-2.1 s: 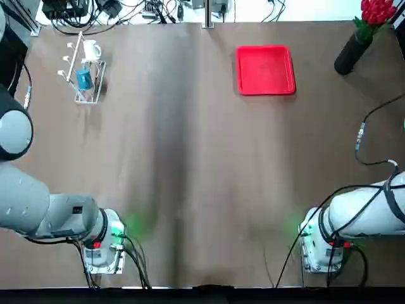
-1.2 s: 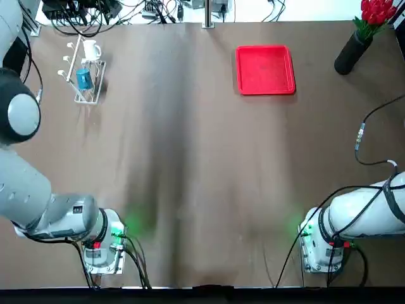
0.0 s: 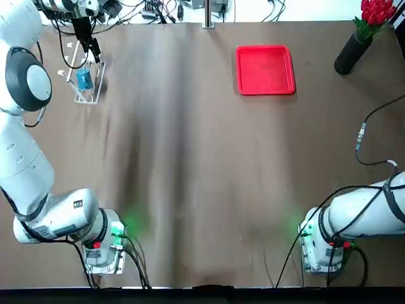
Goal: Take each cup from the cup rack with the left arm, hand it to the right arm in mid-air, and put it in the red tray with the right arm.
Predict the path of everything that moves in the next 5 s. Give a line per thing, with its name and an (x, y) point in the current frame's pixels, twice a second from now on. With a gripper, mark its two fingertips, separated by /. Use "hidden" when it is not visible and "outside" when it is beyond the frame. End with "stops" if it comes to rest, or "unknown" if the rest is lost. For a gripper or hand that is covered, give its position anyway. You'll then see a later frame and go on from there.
left gripper: (99, 63)/(87, 54) (96, 68)/(84, 59) (92, 73)/(81, 64) (89, 77)/(78, 67) (89, 79)/(79, 70) (89, 81)/(80, 71) (89, 81)/(80, 71) (88, 82)/(80, 72) (88, 82)/(81, 73) stops

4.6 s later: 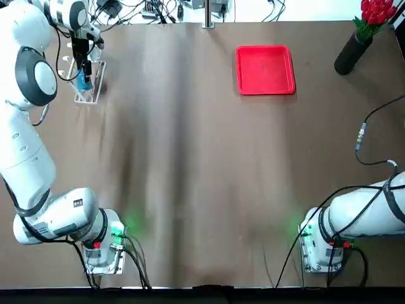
blue cup: (84, 80) (83, 76) (80, 70) (94, 61) (123, 59) (153, 59) (175, 52) (200, 37) (222, 16) (233, 5) (236, 4)
left gripper: (87, 82)/(84, 75) (86, 78)/(82, 72) (84, 72)/(80, 66) (99, 62)/(94, 57) (127, 56)/(121, 54) (156, 54)/(149, 55) (177, 43)/(168, 51) (197, 29)/(190, 40) (216, 11)/(212, 22) (226, 3)/(223, 11) (229, 2)/(226, 10)
right gripper: outside outside outside outside outside outside outside (325, 8)/(328, 0) (299, 7)/(303, 0) (287, 4)/(291, 0) outside

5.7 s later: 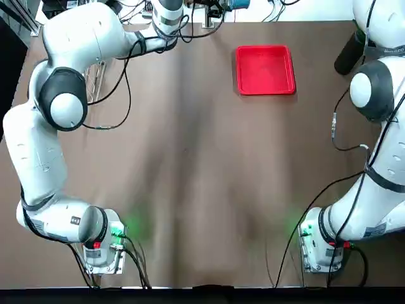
blue cup: (239, 2) (239, 1) (240, 2) (245, 5) (269, 26) (274, 43) (280, 65) stops
left gripper: (232, 1)/(230, 8) (232, 1)/(230, 8) (227, 0)/(228, 10) (214, 0)/(216, 8) (193, 0)/(197, 11) (185, 14)/(173, 31) (158, 27)/(143, 33) (131, 26)/(118, 24) (112, 26)/(101, 22) (105, 38)/(98, 31) (99, 42)/(94, 37)
right gripper: outside outside outside outside (276, 18)/(281, 22) (276, 33)/(281, 37) (281, 56)/(285, 60) (282, 57)/(286, 61) (281, 57)/(286, 62) (277, 56)/(286, 64) (281, 39)/(289, 47)

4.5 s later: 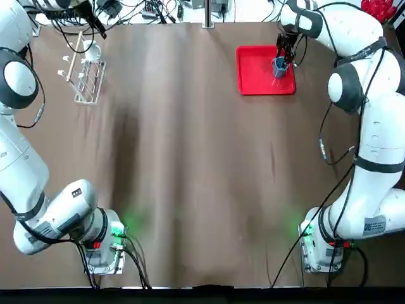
left gripper: (105, 38)/(99, 31) (100, 42)/(94, 36) (96, 46)/(92, 41) (97, 50)/(92, 44) (96, 51)/(91, 46) (96, 53)/(91, 48) (96, 54)/(91, 49) stops
right gripper: (277, 58)/(285, 65) (280, 40)/(289, 48) (291, 22)/(301, 31) (314, 6)/(330, 12) outside (336, 9)/(358, 9) (337, 11)/(359, 11) (339, 12)/(361, 12) (340, 13)/(363, 12) (342, 13)/(365, 12) (344, 12)/(367, 11)

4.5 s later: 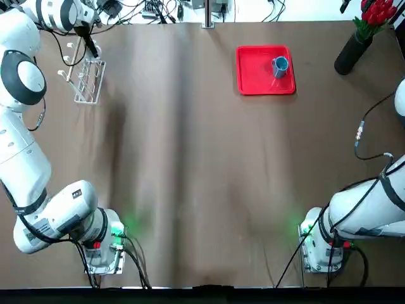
white cup: (92, 51) (92, 51) (92, 51) (92, 49) (90, 43) (89, 30) (103, 23) (140, 28) (173, 39) (194, 25) (214, 10)
left gripper: (97, 57)/(92, 51) (97, 55)/(93, 51) (97, 54)/(93, 50) (96, 51)/(93, 48) (95, 44)/(92, 41) (94, 31)/(91, 28) (108, 22)/(103, 21) (144, 20)/(137, 24) (177, 31)/(167, 36) (195, 15)/(185, 25) (208, 5)/(206, 15)
right gripper: (342, 13)/(364, 12) (344, 12)/(367, 11) (346, 11)/(369, 11) (349, 10)/(371, 10) (350, 11)/(373, 10) (352, 11)/(374, 11) (353, 13)/(375, 13) (353, 13)/(374, 13) (349, 13)/(370, 13) (337, 5)/(352, 10) (335, 3)/(348, 0)

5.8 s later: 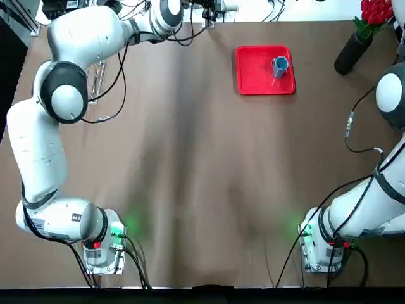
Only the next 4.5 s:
white cup: (229, 3) (234, 6) (234, 3) (233, 1) (233, 1) (232, 1) (234, 1) (241, 9) (255, 34) (268, 57)
left gripper: (223, 2)/(221, 9) (227, 4)/(226, 12) (228, 2)/(226, 9) (227, 1)/(226, 9) (228, 1)/(227, 9) (227, 1)/(227, 10) (225, 0)/(228, 10) (215, 0)/(219, 8) (195, 0)/(197, 8) (167, 0)/(170, 11)
right gripper: outside outside outside outside outside outside outside outside (255, 27)/(262, 30) (265, 52)/(272, 52)

